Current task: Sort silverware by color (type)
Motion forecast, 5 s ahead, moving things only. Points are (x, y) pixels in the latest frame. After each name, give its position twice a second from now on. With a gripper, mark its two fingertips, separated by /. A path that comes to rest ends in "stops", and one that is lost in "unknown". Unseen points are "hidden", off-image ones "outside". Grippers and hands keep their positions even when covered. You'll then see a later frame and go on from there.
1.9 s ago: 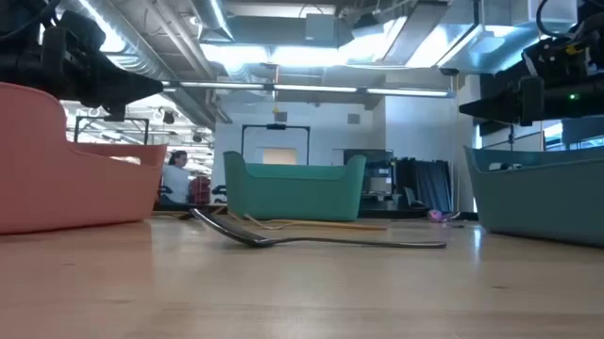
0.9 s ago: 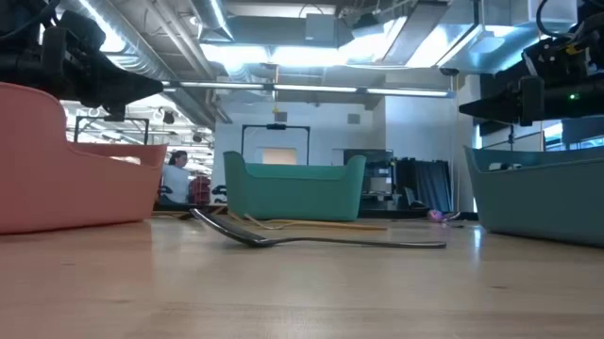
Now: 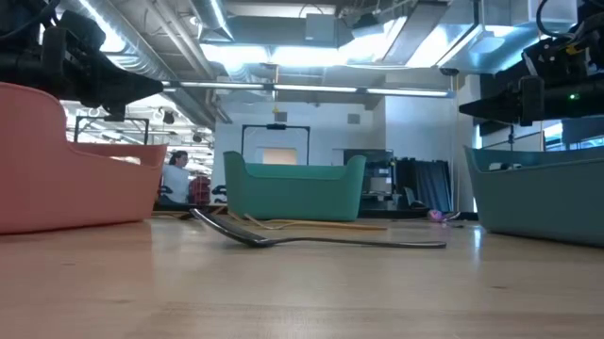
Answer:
pink plastic basket: (68, 168) (68, 168) (68, 168) (68, 168) (68, 167) (69, 167) (69, 163) (69, 155) (74, 165) stops
robot's left gripper: (162, 87)/(162, 87) (159, 40)/(159, 40) (175, 28)/(175, 28) (242, 43)/(242, 43) (291, 54)/(292, 52) (325, 113)/(329, 105) (306, 192)/(309, 191) (302, 210)/(306, 210) (296, 142)/(298, 137) (175, 130)/(176, 128) (110, 166)/(107, 169)
robot's right gripper: (460, 109)/(461, 109) (460, 109)/(461, 109) (461, 90)/(461, 91) (464, 71)/(464, 72) (455, 55)/(455, 57) (442, 52)/(441, 53) (440, 58)/(439, 59) (439, 61)/(438, 62) stops

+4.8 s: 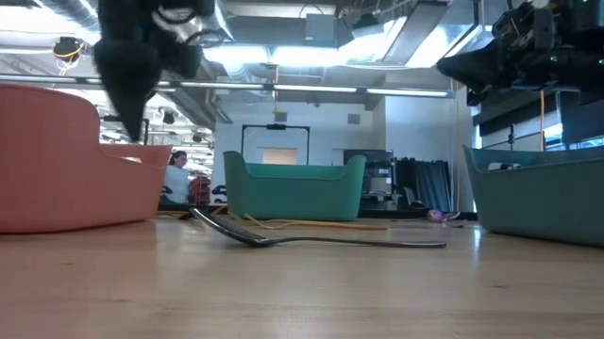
gold fork: (315, 224) (315, 224) (315, 224) (315, 224) (315, 224) (315, 224) (324, 178) (319, 164) (310, 161) (300, 158) hidden
robot's left gripper: (133, 144)/(132, 145) (135, 179)/(132, 181) (215, 113)/(216, 109) (300, 158)/(306, 155) (299, 219)/(305, 219) (299, 231)/(302, 231) (314, 184)/(314, 183) (317, 95)/(318, 95) (301, 116)/(302, 116) (293, 160)/(294, 160) (292, 184)/(292, 184)
robot's right gripper: (438, 63)/(437, 64) (438, 63)/(437, 64) (438, 62)/(437, 64) (439, 64)/(438, 66) (438, 65)/(437, 67) (438, 66)/(437, 68) (437, 68)/(436, 69) (435, 71)/(434, 72) (432, 71)/(432, 73) (432, 73)/(432, 74) (432, 77)/(432, 78)

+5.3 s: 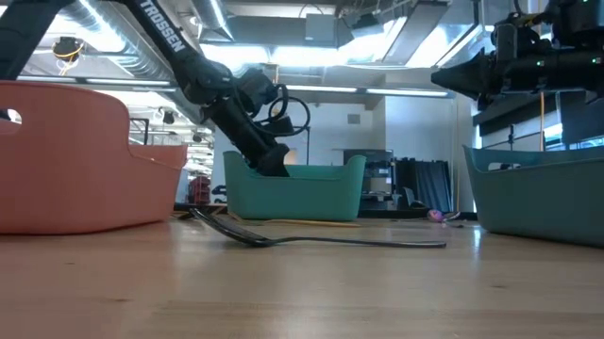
gold fork: (294, 221) (294, 221) (294, 221) (294, 221) (294, 221) (294, 221) (294, 221) (294, 221) (294, 221) (295, 201) (299, 139)
robot's left gripper: (291, 184)/(292, 185) (298, 154)/(300, 155) (313, 140)/(313, 139) (306, 151)/(306, 150) (304, 165)/(302, 164) (292, 200)/(290, 200) (290, 216)/(288, 217) (285, 222)/(284, 223) (285, 222)/(285, 222) (288, 199)/(288, 199) (295, 140)/(295, 140)

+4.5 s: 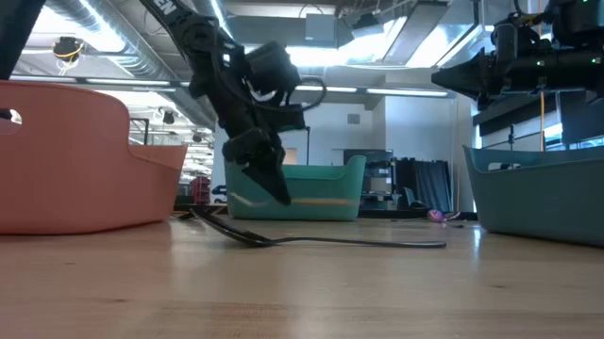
gold fork: (295, 201) (299, 139) (299, 155) (299, 170) (298, 178) hidden hidden hidden hidden hidden hidden
robot's left gripper: (288, 199)/(288, 199) (295, 140)/(295, 140) (297, 129)/(297, 129) (295, 166)/(296, 167) (293, 180)/(294, 180) (291, 180)/(293, 181) (286, 137)/(288, 137) (243, 111)/(245, 110) (206, 144)/(208, 144) (190, 184)/(191, 184) (186, 196)/(186, 196)

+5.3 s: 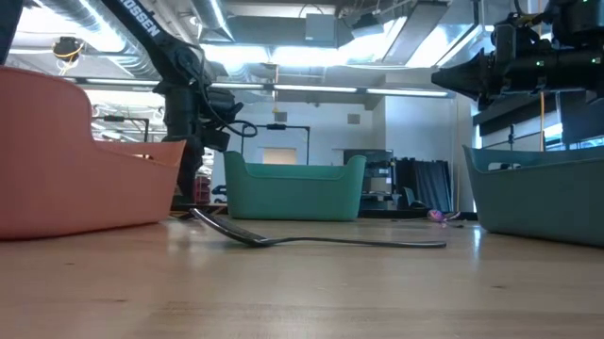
green plastic basket: (294, 189) (296, 183) (293, 179) (292, 181) (292, 186) (292, 186) (290, 186) (287, 187) (284, 188) (275, 182) (272, 188)
robot's left gripper: (190, 197)/(188, 197) (180, 206)/(178, 205) (161, 198)/(159, 198) (170, 195)/(168, 195) (185, 168)/(184, 167) (186, 168)/(185, 167) (186, 168)/(185, 167) (184, 174)/(183, 173) (174, 185)/(173, 185) (169, 204)/(167, 203) (176, 191)/(174, 191)
robot's right gripper: (432, 78)/(432, 79) (432, 77)/(432, 79) (432, 78)/(432, 79) (432, 78)/(432, 79) (415, 89)/(415, 90) (344, 120)/(344, 121) (304, 136)/(304, 136) (330, 159)/(330, 159) (364, 136)/(364, 136) (380, 132)/(380, 131) (369, 118)/(369, 118)

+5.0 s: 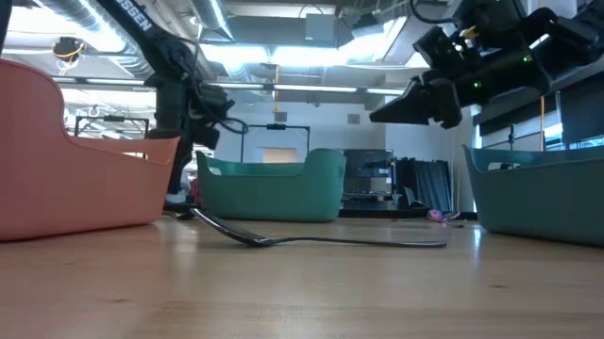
pink plastic basket: (71, 165) (71, 165) (70, 152) (70, 165) (68, 166) (65, 167) stops
robot's left gripper: (176, 191)/(174, 191) (159, 185)/(158, 184) (149, 193)/(148, 193) (156, 182)/(155, 183) (152, 188)/(150, 190) (143, 194)/(140, 195) (159, 194)/(158, 195) (162, 200)/(160, 200) (157, 192)/(155, 192) (151, 206)/(149, 206) (160, 209)/(158, 209)
robot's right gripper: (369, 118)/(369, 118) (309, 163)/(309, 162) (318, 170)/(318, 169) (320, 166)/(321, 166) (317, 167)/(318, 167) (312, 167)/(312, 166) (313, 172)/(313, 171) (311, 171)/(311, 171) (314, 165)/(314, 164) stops

